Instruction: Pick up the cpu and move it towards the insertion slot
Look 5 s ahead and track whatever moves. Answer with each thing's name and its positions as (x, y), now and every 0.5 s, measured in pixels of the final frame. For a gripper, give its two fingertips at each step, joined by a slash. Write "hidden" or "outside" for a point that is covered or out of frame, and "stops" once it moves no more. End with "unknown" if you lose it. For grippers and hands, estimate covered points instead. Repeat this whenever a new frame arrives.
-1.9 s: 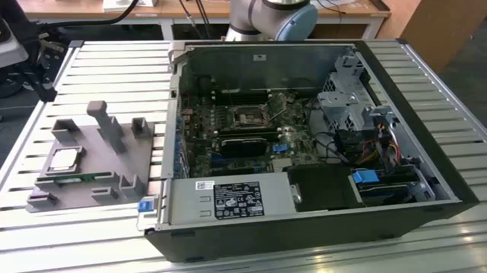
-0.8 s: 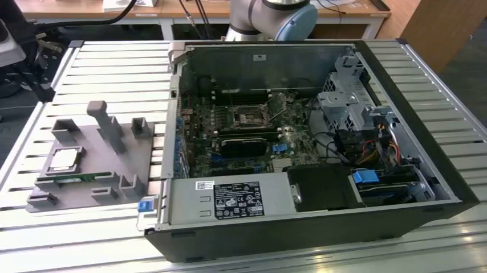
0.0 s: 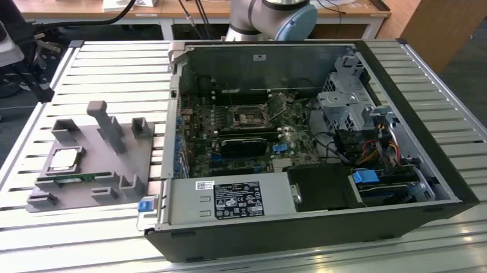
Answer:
gripper: (47, 97)/(46, 97) (45, 98)/(44, 98) (44, 98)/(44, 98) (44, 98)/(43, 98) (43, 98)/(43, 98) (42, 99)/(42, 99) (41, 99)/(41, 99) (39, 99)/(39, 99) (37, 100)/(37, 100) stops

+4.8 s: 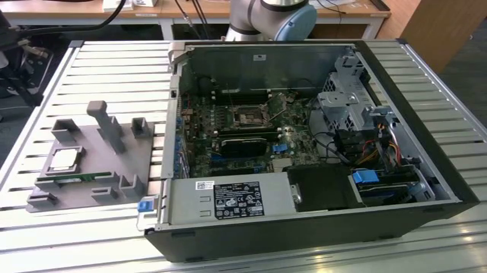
gripper: (36, 102)/(35, 102) (35, 105)/(34, 105) (37, 108)/(36, 109) (45, 111)/(32, 111) (54, 112)/(26, 114) (61, 114)/(23, 117) (66, 116)/(21, 119) (67, 119)/(23, 121) (68, 120)/(25, 123) stops

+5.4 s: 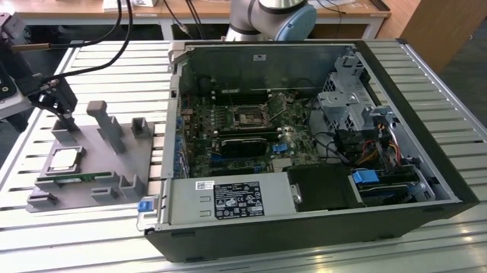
gripper: (68, 125)/(25, 128) (69, 128)/(27, 131) (70, 132)/(28, 135) (69, 136)/(33, 138) (70, 138)/(33, 140) (70, 139)/(34, 142) (70, 140)/(34, 143) (70, 141)/(34, 144) (70, 143)/(34, 145) (71, 146)/(36, 149) (73, 149)/(38, 152)

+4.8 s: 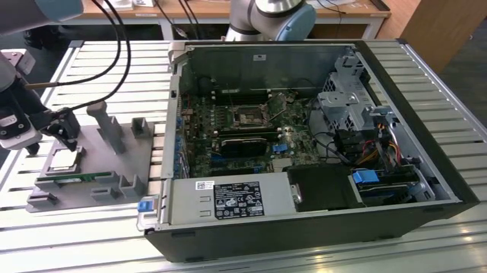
gripper: (72, 148)/(37, 151) (74, 151)/(40, 153) (76, 153)/(42, 156) (77, 154)/(43, 157) (78, 155)/(45, 158) (79, 156)/(46, 159) (80, 157)/(47, 160) (80, 158)/(48, 160) (79, 158)/(51, 161) stops

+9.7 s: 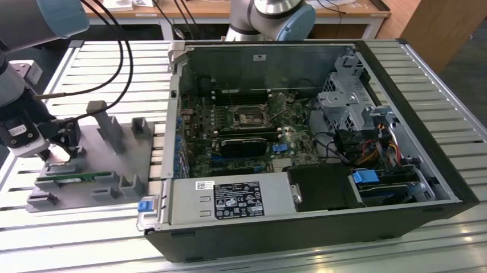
silver square CPU: (59, 154) (59, 153) (58, 153) (58, 153) (57, 152) (56, 151) (54, 149) (52, 146) (50, 144) (47, 141) (44, 138)
gripper: (72, 154)/(49, 156) (72, 154)/(49, 156) (72, 154)/(48, 156) (71, 153)/(48, 155) (71, 152)/(47, 154) (70, 152)/(46, 154) (69, 150)/(45, 152) (67, 149)/(43, 151) (65, 146)/(40, 148) (62, 143)/(37, 145) (58, 138)/(32, 140)

